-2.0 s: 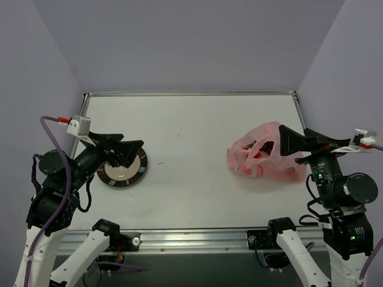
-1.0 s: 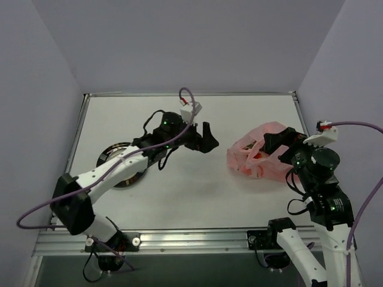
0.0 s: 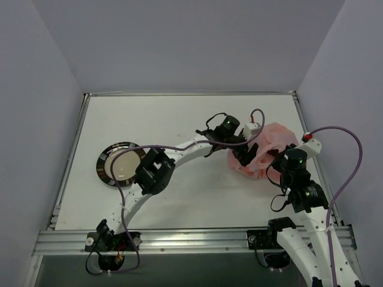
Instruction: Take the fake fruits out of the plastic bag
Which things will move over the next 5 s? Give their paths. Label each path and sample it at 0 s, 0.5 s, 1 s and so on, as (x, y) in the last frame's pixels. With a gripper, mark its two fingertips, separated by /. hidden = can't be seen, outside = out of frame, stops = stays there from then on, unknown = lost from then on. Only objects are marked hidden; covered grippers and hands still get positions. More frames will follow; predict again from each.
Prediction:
pink plastic bag: (266, 152) (263, 150) (270, 145) (268, 145) (269, 141) (263, 139) (245, 142) (256, 137) (252, 141) (251, 138) (250, 136)
red berry sprig with green leaves: hidden (252, 150) (254, 145) (254, 147) (258, 148) hidden hidden (259, 146) hidden (250, 141) (249, 141)
orange fake mango: hidden hidden (271, 133) (273, 135) (271, 135) hidden hidden (253, 130) hidden hidden hidden
robot's left gripper: (252, 156)/(259, 167) (249, 135)/(249, 135) (251, 114)/(257, 118) (246, 130)/(255, 145) (246, 135)/(246, 135) (263, 91)/(263, 91) (243, 100)/(243, 100) (247, 82)/(247, 82) (235, 114)/(235, 114) (225, 120)/(235, 124) (219, 89)/(237, 95)
robot's right gripper: (278, 155)/(278, 155) (278, 146)/(278, 146) (298, 132)/(298, 132) (290, 134)/(290, 134) (289, 133)/(289, 133) (296, 127)/(296, 127) (302, 124)/(302, 124) (287, 146)/(287, 146) (274, 168)/(274, 168) (273, 150)/(283, 163) (293, 125)/(308, 140)

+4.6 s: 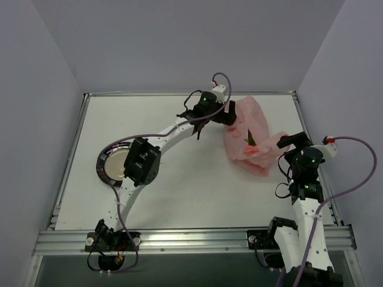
robot's left gripper: (223, 114)/(237, 118) (216, 94)/(234, 100) (217, 125)/(234, 130) (229, 136)/(229, 136) (226, 165)/(226, 165) (224, 134)/(239, 141) (234, 134)/(250, 144) (235, 131)/(235, 131) (233, 123)/(233, 123) (225, 128)/(225, 128) (209, 133)/(222, 134)
robot's right gripper: (283, 138)/(294, 153) (294, 120)/(309, 133) (243, 119)/(261, 124) (266, 122)/(266, 122) (260, 124)/(260, 124) (258, 115)/(258, 115) (257, 116)/(257, 116) (262, 108)/(279, 117) (258, 122)/(275, 129) (270, 163)/(272, 164) (268, 161)/(269, 162)

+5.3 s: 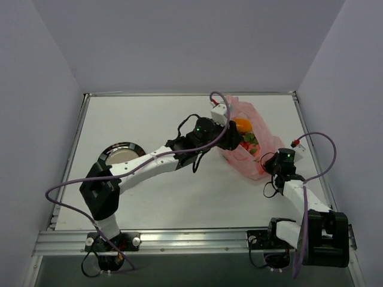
red berry sprig with green leaves: (250, 143) (250, 145) (250, 145) (250, 145) (250, 145) (250, 144) (252, 140) (255, 134) (175, 122) hidden hidden
robot's left gripper: (236, 135)/(242, 138) (242, 137)/(247, 139) (234, 144)/(245, 148) (240, 144)/(247, 146) (245, 140)/(248, 141) (242, 141)/(248, 143) (243, 143)/(246, 144) (249, 131)/(252, 132) (177, 125)/(181, 124) (119, 150)/(123, 148) (113, 153)/(119, 148)

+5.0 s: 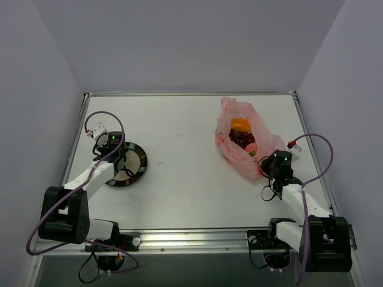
pink fake peach: (252, 150) (252, 150) (252, 150) (252, 150) hidden hidden hidden (249, 143) (174, 145) hidden hidden
robot's left gripper: (114, 153)/(118, 149) (118, 149)/(127, 142) (228, 136)/(237, 139) (251, 144)/(255, 147) (249, 147)/(259, 155) (253, 147)/(262, 155) (245, 148)/(255, 156) (244, 140)/(255, 147) (164, 141)/(177, 142) (120, 168)/(132, 162) (122, 165)/(137, 157)

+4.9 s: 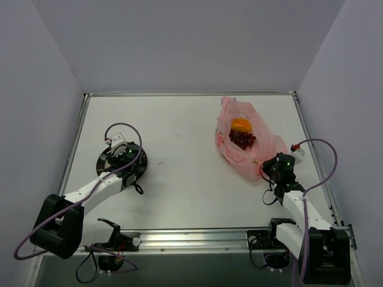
dark red grape bunch: (242, 139) (242, 139) hidden hidden hidden (244, 140) (246, 141) (243, 133) (245, 120) (237, 121) (148, 131)
robot's left gripper: (124, 165)/(135, 158) (141, 154)/(157, 149) (230, 140)/(234, 141) (247, 142)/(251, 145) (241, 139)/(253, 150) (244, 145)/(244, 145) (247, 143)/(247, 143) (243, 131)/(243, 131) (247, 113)/(247, 113) (244, 112)/(245, 112) (139, 118)/(139, 118)

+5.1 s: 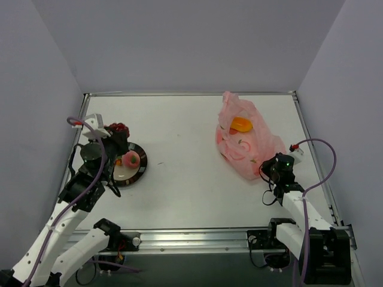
pink plastic bag: (248, 138) (247, 138) (246, 137) (246, 137) (246, 137) (246, 137) (247, 136) (247, 135) (247, 133) (243, 133) (242, 133)
dark red grape bunch: (118, 134) (115, 166) (115, 171) stops
robot's left gripper: (127, 132)/(127, 132) (107, 159)/(107, 159) (107, 164)/(107, 164) (107, 166)/(112, 163) (106, 163)/(117, 154) (184, 131)/(191, 131) (255, 129)/(257, 130) (243, 123)/(251, 131) (240, 116)/(251, 130) (236, 123)/(244, 133) (230, 135)/(230, 135)
robot's right gripper: (264, 163)/(264, 163) (263, 163)/(263, 163) (260, 164)/(260, 164) (260, 164)/(260, 164) (260, 164)/(260, 164) (260, 164)/(260, 164) (261, 162)/(261, 162) (258, 164)/(258, 164) (255, 173)/(255, 173) stops

